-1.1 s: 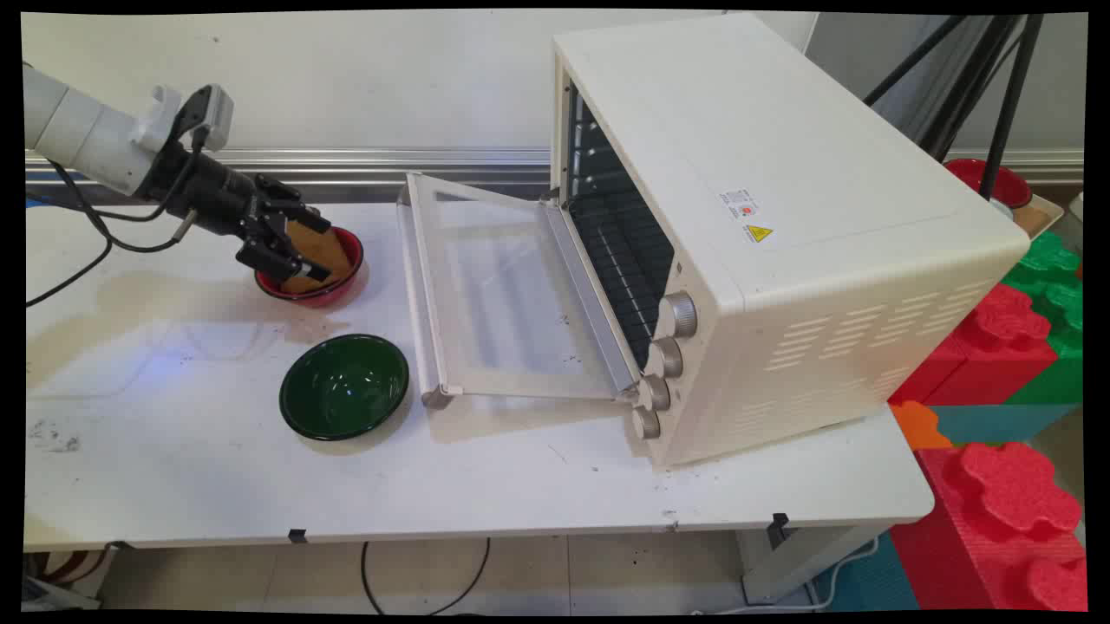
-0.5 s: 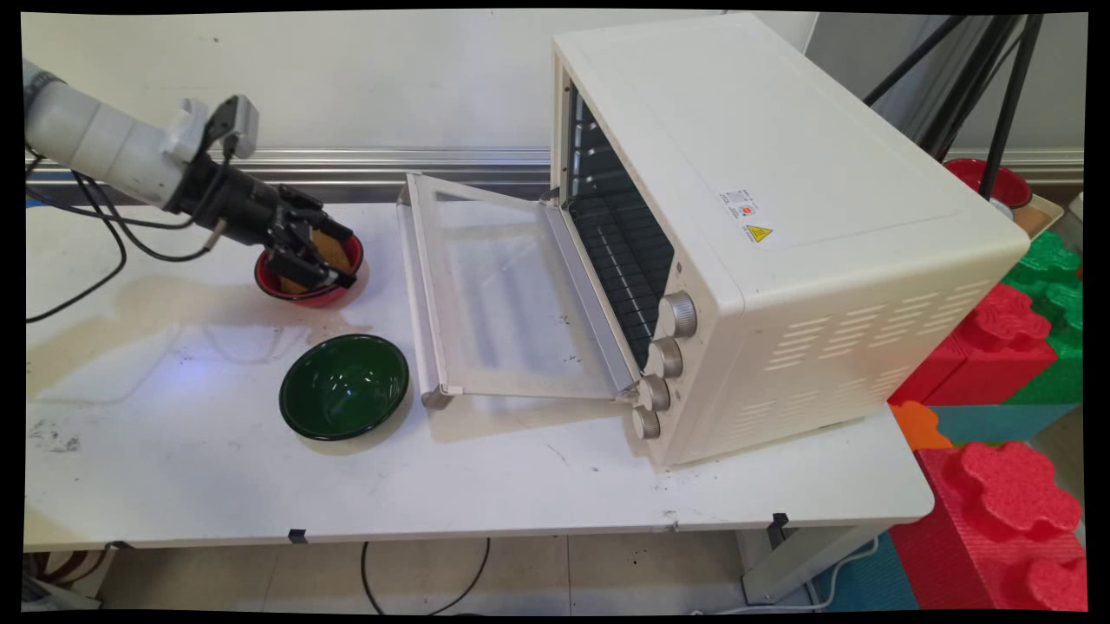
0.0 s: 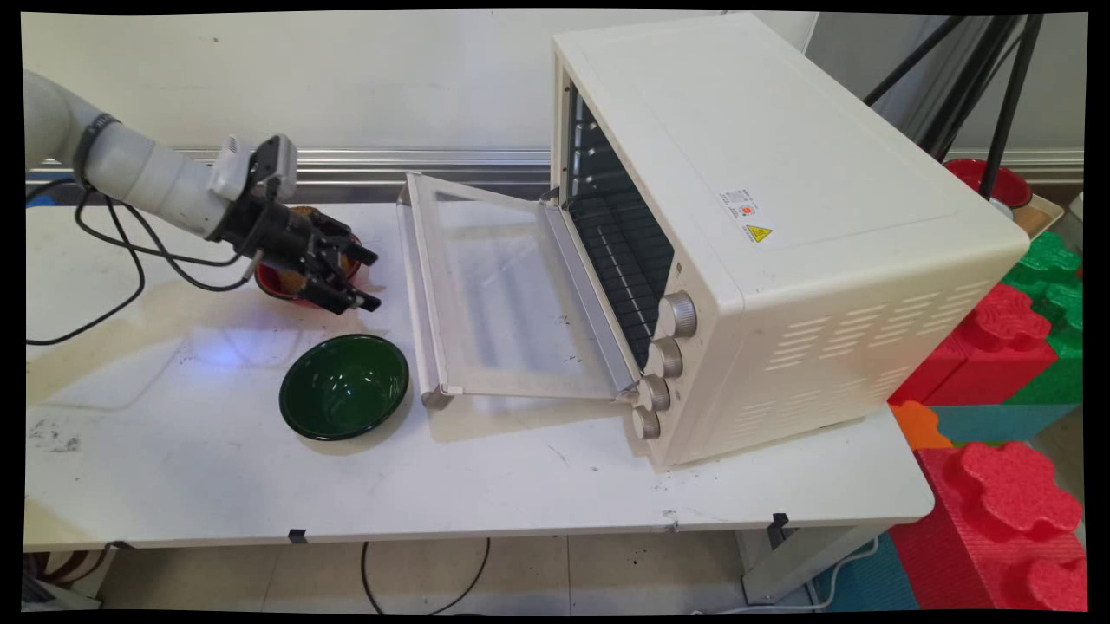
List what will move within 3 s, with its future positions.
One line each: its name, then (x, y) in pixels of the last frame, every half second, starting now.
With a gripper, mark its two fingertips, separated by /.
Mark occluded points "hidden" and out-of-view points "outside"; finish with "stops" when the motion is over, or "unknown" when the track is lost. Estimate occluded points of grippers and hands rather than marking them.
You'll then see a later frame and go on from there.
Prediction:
glass oven door with handle: (505, 288) (505, 288) (505, 288) (506, 286) (515, 273) (532, 254) (552, 237)
black robot gripper: (375, 258)/(378, 305) (402, 286)/(401, 299) (410, 286)/(408, 293) (414, 270)/(413, 277) (438, 238)/(437, 245) (463, 193)/(461, 200) (491, 166)/(489, 173)

